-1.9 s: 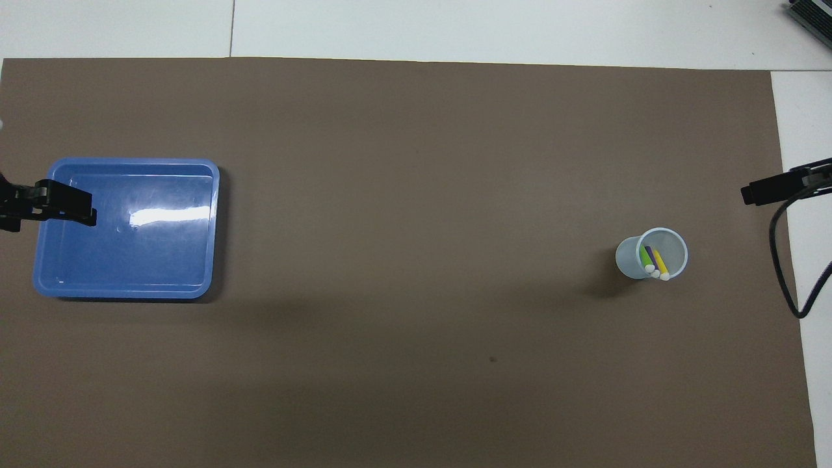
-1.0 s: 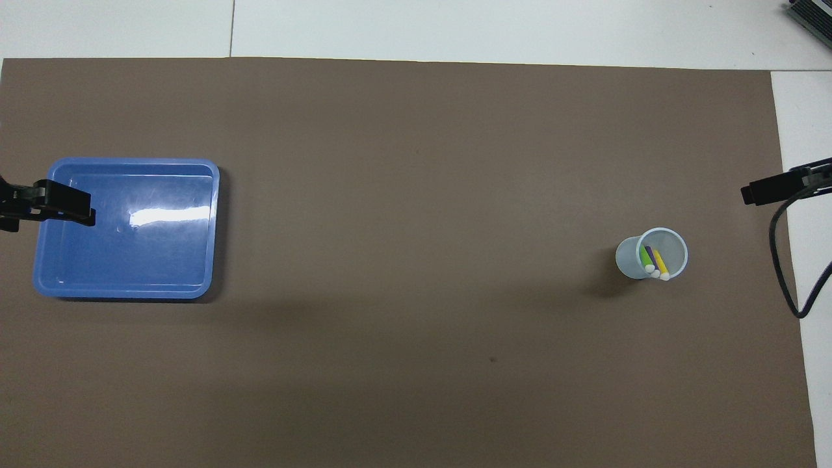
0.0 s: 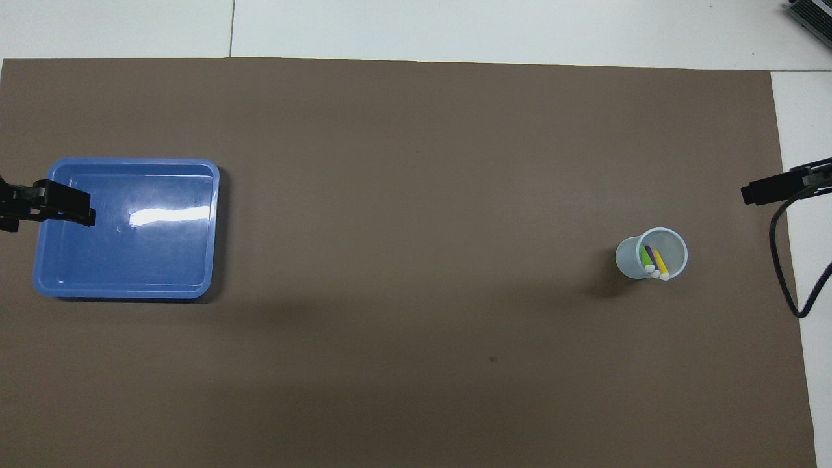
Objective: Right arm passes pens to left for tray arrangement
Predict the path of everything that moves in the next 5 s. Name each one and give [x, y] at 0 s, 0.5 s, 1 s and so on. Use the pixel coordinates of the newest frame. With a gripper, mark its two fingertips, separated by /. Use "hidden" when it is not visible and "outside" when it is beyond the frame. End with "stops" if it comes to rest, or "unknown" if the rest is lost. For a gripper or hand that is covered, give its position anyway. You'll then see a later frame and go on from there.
robot's right gripper: [819, 178]/[751, 195] [819, 178]/[751, 195] [820, 179]/[752, 195] [822, 179]/[753, 195] [812, 183]/[745, 200] [732, 197]/[673, 213] [698, 210]/[645, 225] [676, 224]/[626, 238] [658, 245]/[611, 261] [659, 251]/[613, 266] [671, 257]/[633, 271]

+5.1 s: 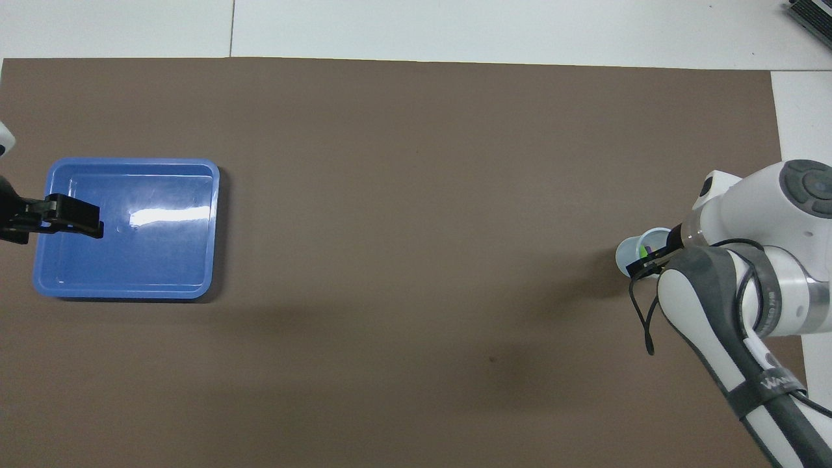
yellow pen: hidden hidden hidden hidden hidden hidden [690, 255] [685, 255] [649, 256] [586, 261] [527, 265]
robot's left gripper: [95, 229]/[23, 235] [95, 229]/[23, 235] [95, 229]/[23, 235] [96, 228]/[25, 236] [110, 223]/[41, 239] [122, 219]/[56, 242] [146, 221]/[81, 248] [155, 217]/[97, 257] [163, 217]/[111, 262] [187, 218]/[148, 272] [278, 222]/[264, 285]
robot's right gripper: [672, 257]/[635, 272] [664, 264]/[641, 273] [661, 265]/[651, 269] [662, 265]/[652, 269] [667, 262]/[658, 266] [685, 256]/[675, 260] [711, 255]/[700, 259] [726, 257]/[715, 262] [687, 259]/[677, 263] [621, 261]/[613, 265] [559, 271]/[551, 276]

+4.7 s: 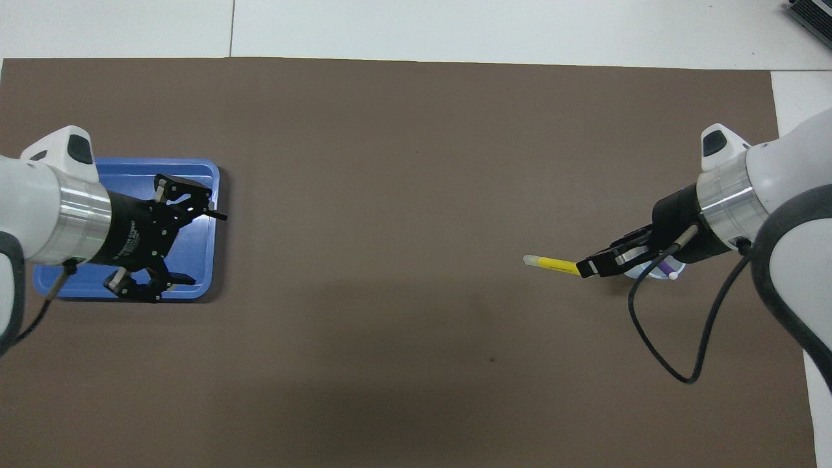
yellow pen: [555, 265] [504, 264] [453, 261] [423, 259] [419, 261] [419, 264] [418, 269] [415, 266] [407, 264] [397, 266] [308, 255]
robot's left gripper: [222, 216]/[194, 275] [323, 228]/[318, 294] [400, 234]/[413, 301] [427, 248]/[442, 313] [426, 248]/[439, 308] [429, 252]/[440, 300] [427, 260]/[431, 276] [421, 251]/[424, 264] [417, 245]/[421, 258] [403, 256]/[404, 269] [320, 243]/[317, 255]
robot's right gripper: [589, 265]/[581, 270] [538, 267]/[532, 273] [493, 266]/[488, 274] [454, 254]/[448, 262] [454, 254]/[448, 261] [454, 254]/[448, 261] [454, 256]/[448, 263] [450, 249]/[444, 257] [458, 242]/[446, 258] [504, 227]/[474, 266] [555, 225]/[516, 254]

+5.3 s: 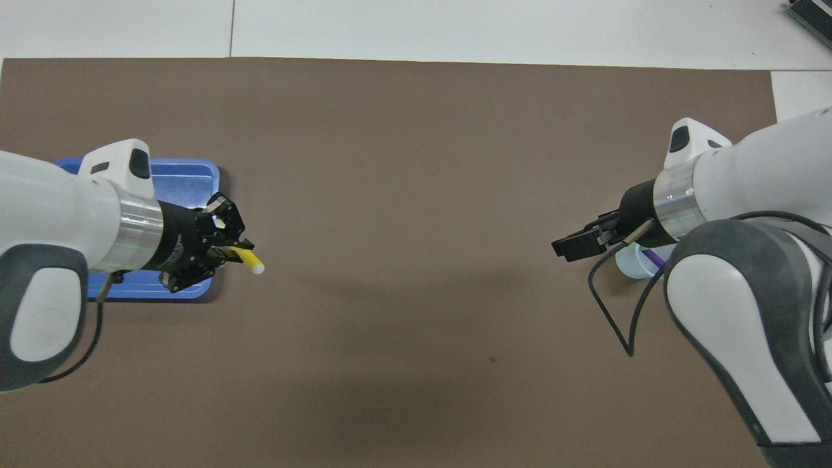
yellow pen: [238, 251] [135, 256] [139, 251] [172, 236] [175, 231] [180, 231] stops
robot's left gripper: [248, 243]/[241, 253] [137, 250]/[127, 255] [146, 252]/[136, 254] [177, 237]/[168, 237] [180, 232]/[171, 232] [189, 231]/[162, 232] [184, 226]/[136, 227] [154, 235]/[98, 242] [156, 228]/[100, 251] [165, 220]/[111, 246] [195, 212]/[144, 249]
robot's right gripper: [601, 223]/[558, 247] [644, 223]/[598, 247] [664, 221]/[618, 245] [673, 216]/[627, 239] [669, 216]/[624, 239] [668, 223]/[628, 242] [654, 231]/[642, 237] [652, 236]/[649, 237] [668, 230]/[636, 246] [654, 238]/[646, 242] [656, 244]/[648, 248]

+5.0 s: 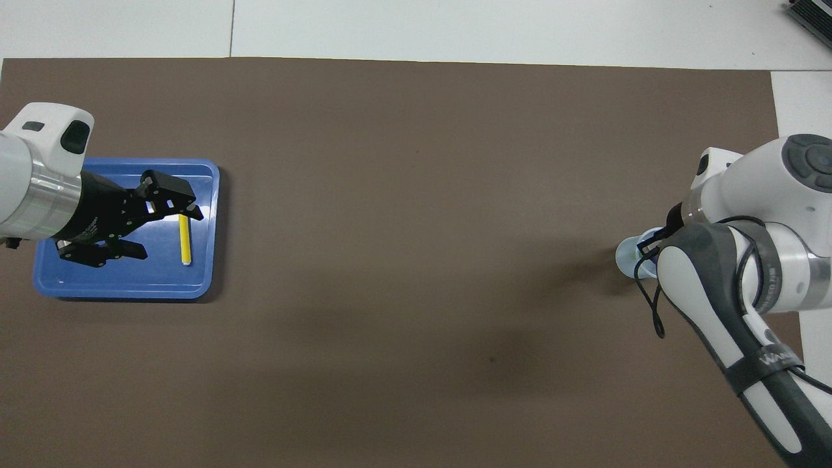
green pen: hidden [657, 259] [670, 269] [625, 266] [578, 264] [529, 262] [478, 265] [440, 266] [416, 272] stops
robot's left gripper: [195, 212]/[144, 249] [192, 202]/[144, 248] [182, 206]/[133, 254] [181, 206]/[132, 256] [206, 206]/[169, 266] [263, 212]/[235, 278] [290, 211]/[280, 280] [330, 215]/[339, 285] [384, 236]/[401, 307] [398, 237]/[416, 308] [420, 248]/[435, 307]
robot's right gripper: [656, 244]/[648, 248] [675, 245]/[666, 249] [698, 255]/[689, 260] [661, 255]/[653, 260] [620, 251]/[613, 256] [567, 250]/[563, 254] [516, 255]/[513, 259] [478, 260]/[475, 264] [454, 265]/[450, 270] stops

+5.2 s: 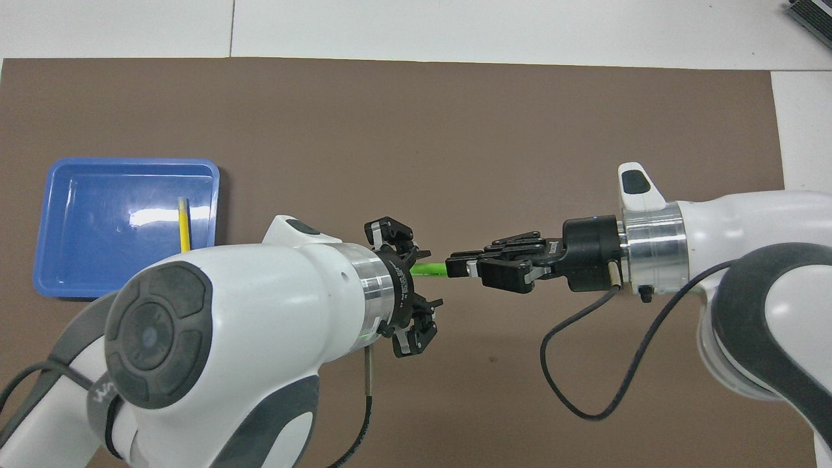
green pen: [416, 270] [416, 271] [415, 275] [413, 279] [412, 280] [407, 281] [318, 257] [211, 247] [121, 250] [103, 243] [126, 230]
robot's left gripper: [422, 253]/[434, 300] [422, 257]/[432, 293] [417, 259]/[425, 290] [418, 268]/[421, 283] [421, 272]/[424, 286] [415, 271]/[417, 285] [328, 247]/[327, 260] [204, 229]/[198, 241] [111, 244]/[101, 251] [111, 231]/[101, 234] [130, 226]/[121, 227]
robot's right gripper: [454, 264]/[450, 269] [453, 264]/[449, 268] [452, 265]/[448, 270] [451, 266]/[447, 271] [453, 257]/[444, 267] [465, 248]/[443, 272] [502, 244]/[475, 270] [578, 239]/[541, 264] [645, 243]/[602, 270] [689, 249]/[642, 275] [693, 253]/[647, 275]

